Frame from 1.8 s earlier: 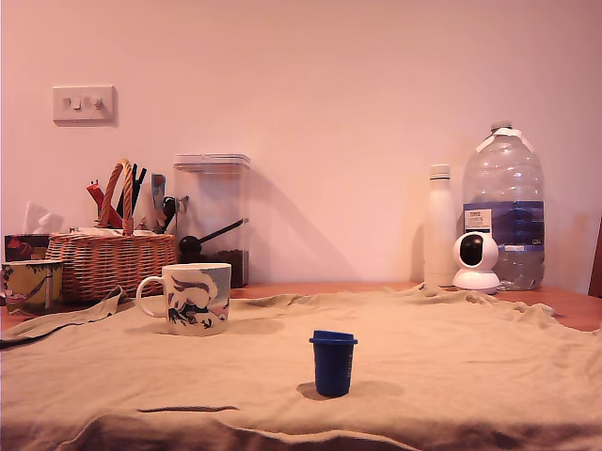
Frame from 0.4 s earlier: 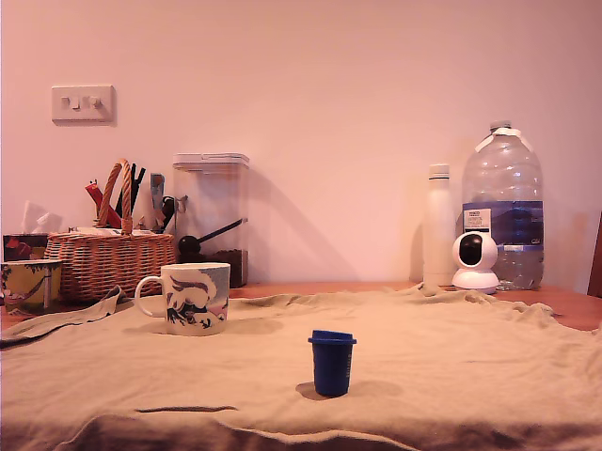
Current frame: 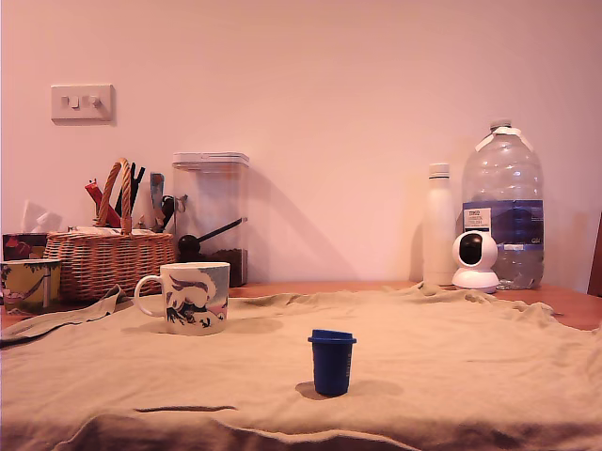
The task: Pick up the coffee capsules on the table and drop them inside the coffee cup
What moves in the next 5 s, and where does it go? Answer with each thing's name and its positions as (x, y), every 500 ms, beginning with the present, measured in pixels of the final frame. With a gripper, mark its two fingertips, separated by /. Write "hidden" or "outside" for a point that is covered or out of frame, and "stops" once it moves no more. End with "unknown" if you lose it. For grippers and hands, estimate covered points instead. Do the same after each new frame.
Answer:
gripper: outside (15, 196)/(16, 196) (53, 218)/(53, 218) (64, 235)/(64, 234) (78, 211)/(86, 195) (105, 219)/(129, 202) (137, 242)/(167, 235) (162, 271)/(196, 271) (198, 287)/(237, 289) (241, 301)/(283, 303) (277, 333)/(324, 334)

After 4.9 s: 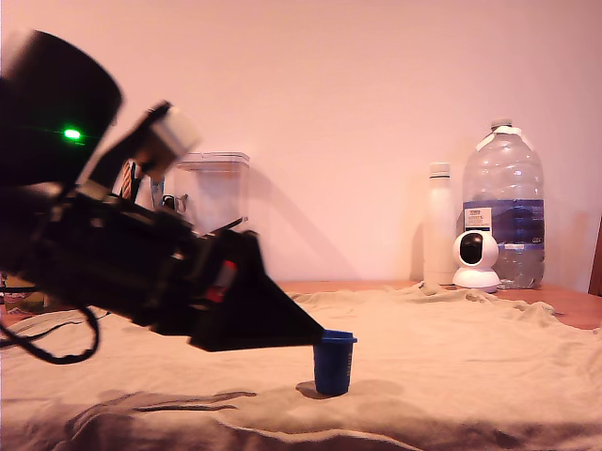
blue coffee capsule: (333, 363) (333, 363) (333, 363) (334, 362) (337, 361) (341, 321) (318, 246) (247, 213) (166, 201) (121, 194) (119, 189)
gripper: (271, 329)/(316, 331) (299, 359)/(349, 360) (319, 373)/(371, 375) (321, 373)/(367, 374) (335, 364)/(355, 365) (340, 357)/(361, 357) (326, 260)/(345, 256) (245, 227)/(261, 222) (159, 202)/(175, 198) (114, 204)/(130, 200) (108, 204)/(126, 201)

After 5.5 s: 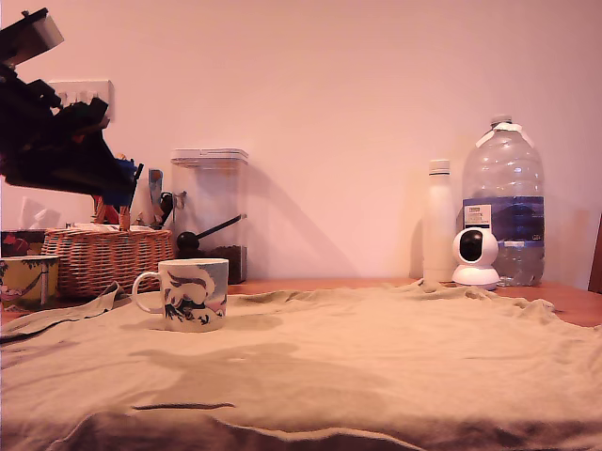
blue coffee capsule: (119, 182) (150, 188) (176, 199) (188, 230) (189, 238) hidden hidden hidden hidden hidden hidden
gripper: (114, 189)/(131, 186) (144, 196)/(160, 192) (175, 216)/(191, 212) (184, 243)/(200, 239) (183, 245)/(199, 242) (166, 255)/(207, 246) (172, 215)/(196, 209) (175, 157)/(175, 156) (157, 109)/(157, 109) (118, 126)/(119, 126) (57, 180)/(58, 180)

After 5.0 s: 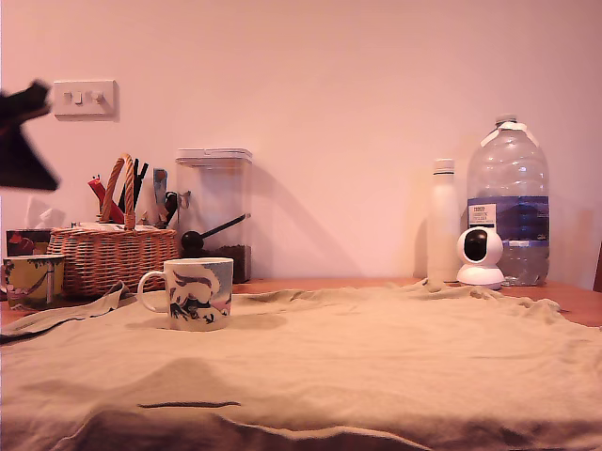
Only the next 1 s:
gripper: (57, 180)/(58, 180) outside outside

